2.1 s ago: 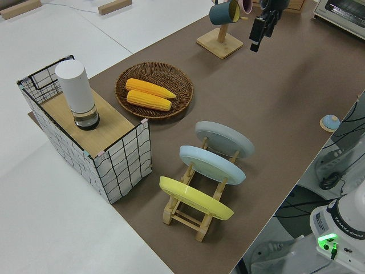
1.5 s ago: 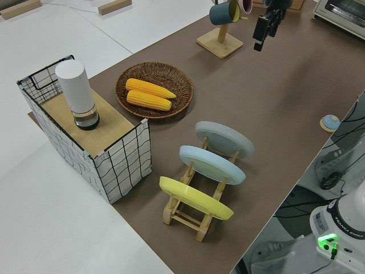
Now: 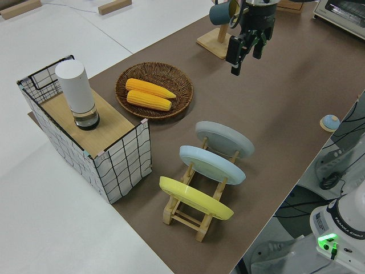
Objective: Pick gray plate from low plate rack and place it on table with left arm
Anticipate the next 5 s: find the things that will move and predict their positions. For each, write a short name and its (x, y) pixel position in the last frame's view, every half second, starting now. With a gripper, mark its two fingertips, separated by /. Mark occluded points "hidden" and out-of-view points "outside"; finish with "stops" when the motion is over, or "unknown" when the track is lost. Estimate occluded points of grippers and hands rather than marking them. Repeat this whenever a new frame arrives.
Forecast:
gray plate: (225, 140) (225, 140) (225, 140) (225, 140) (225, 140) (225, 140) (225, 139) (226, 139) (227, 136) (229, 132) (232, 127)
black robot gripper: (235, 74)/(257, 58) (231, 84)/(253, 67) (228, 96)/(250, 79) (226, 111)/(248, 94) (223, 126)/(245, 109) (223, 134)/(241, 119) (223, 137)/(236, 125) (224, 141)/(231, 132) (226, 138)/(231, 131) (229, 132)/(233, 125) (231, 127)/(235, 120)

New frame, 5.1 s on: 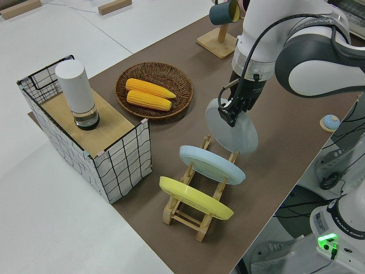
gray plate: (232, 126) (243, 113) (255, 99) (265, 87) (266, 92) (266, 98) (264, 105) (260, 111) (256, 115) (251, 118) (248, 120)
black robot gripper: (232, 125)/(236, 119) (243, 113)/(246, 106) (253, 100)/(257, 94) (263, 89)/(266, 83) (262, 93)/(265, 87) (260, 101)/(262, 94) (257, 111)/(259, 105) (253, 118)/(255, 113) (249, 123)/(251, 118) (245, 127)/(253, 109) (242, 118)/(254, 94)

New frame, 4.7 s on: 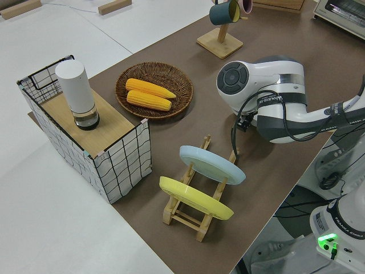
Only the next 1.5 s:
black robot gripper: (244, 129)/(254, 104) (241, 109)/(254, 85) (252, 87)/(266, 66) (265, 65)/(279, 47)

